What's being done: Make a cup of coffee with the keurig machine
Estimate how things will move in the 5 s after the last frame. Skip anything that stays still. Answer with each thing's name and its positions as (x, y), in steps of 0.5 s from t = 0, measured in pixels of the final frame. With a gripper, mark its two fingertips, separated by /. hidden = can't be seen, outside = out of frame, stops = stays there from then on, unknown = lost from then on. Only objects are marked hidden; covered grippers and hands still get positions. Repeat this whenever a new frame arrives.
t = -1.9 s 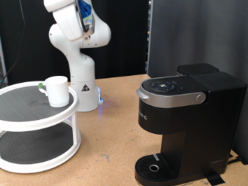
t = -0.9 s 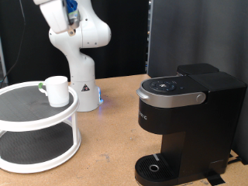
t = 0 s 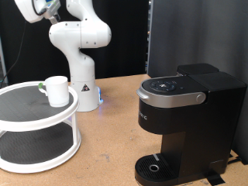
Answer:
robot gripper: (57, 22)/(58, 21) (51, 23)/(52, 22) (41, 23)/(42, 22) (36, 24)/(38, 23) (33, 31)/(34, 31) (30, 30)/(31, 29) (28, 26)/(29, 26) (28, 29)/(29, 28) (29, 34)/(30, 33) (32, 47)/(33, 46) (34, 58)/(35, 57)

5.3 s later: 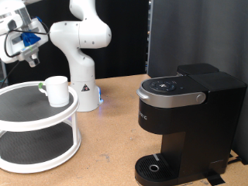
white mug: (57, 91) (57, 91) (57, 91) (57, 91) (57, 91) (57, 91) (57, 91) (57, 91) (58, 90) (61, 88) (61, 76)
robot gripper: (35, 64)/(36, 64) (34, 73)/(38, 70) (29, 79)/(43, 69) (29, 85)/(44, 74) (32, 89)/(47, 77) (36, 90)/(51, 77) (39, 90)/(53, 77) (40, 89)/(51, 78) (44, 85)/(48, 81) (48, 82)/(50, 80) (48, 70)/(49, 69)

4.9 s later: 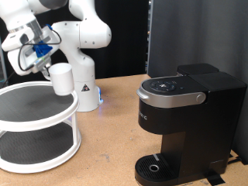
white mug: (61, 79) (60, 64) (70, 62) (84, 69) (90, 74) (91, 75) (91, 77) (92, 79) (93, 96) (97, 114) (102, 127)
robot gripper: (48, 73)/(50, 72) (46, 59)/(47, 57) (56, 57)/(57, 55) (69, 63)/(71, 61) (76, 67)/(78, 66) (76, 68)/(78, 66) (77, 69)/(78, 68) (77, 71)/(79, 69) (80, 88)/(81, 87) (84, 106)/(85, 104) (89, 119)/(90, 117)

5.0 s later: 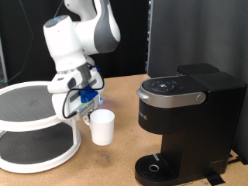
white mug: (102, 127) (103, 136) (104, 138) (107, 139) (113, 140) (120, 140) (128, 142) (136, 142) (142, 144) (144, 146) (146, 148)
robot gripper: (89, 119)/(90, 117) (91, 128)/(92, 126) (92, 130)/(93, 129) (95, 132)/(96, 130) (101, 132)/(102, 131) (107, 133)/(109, 132) (115, 136)/(117, 134) (123, 136)/(125, 135) (129, 138)/(131, 137) (132, 140)/(134, 139) (133, 141)/(135, 140)

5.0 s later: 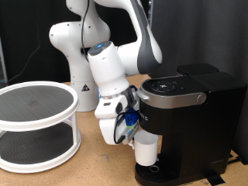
white mug: (146, 148) (146, 149) (147, 155) stops
robot gripper: (133, 141)/(135, 140) (132, 142)/(135, 139) (128, 146)/(137, 133) (122, 137)/(131, 122) (115, 128)/(125, 111) (111, 118)/(121, 100) (111, 106)/(120, 88) (112, 88)/(121, 71) (115, 63)/(124, 47) (117, 47)/(124, 33) (120, 41)/(126, 30)

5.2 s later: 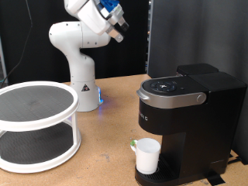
robot gripper: (121, 39)/(126, 29) (133, 37)/(134, 28) (147, 34)/(146, 26) (160, 35)/(157, 27) (170, 41)/(164, 31) (168, 44)/(163, 34) (167, 47)/(162, 37) (166, 54)/(161, 45) (162, 63)/(161, 59) (165, 76)/(165, 74) (168, 82)/(167, 81)

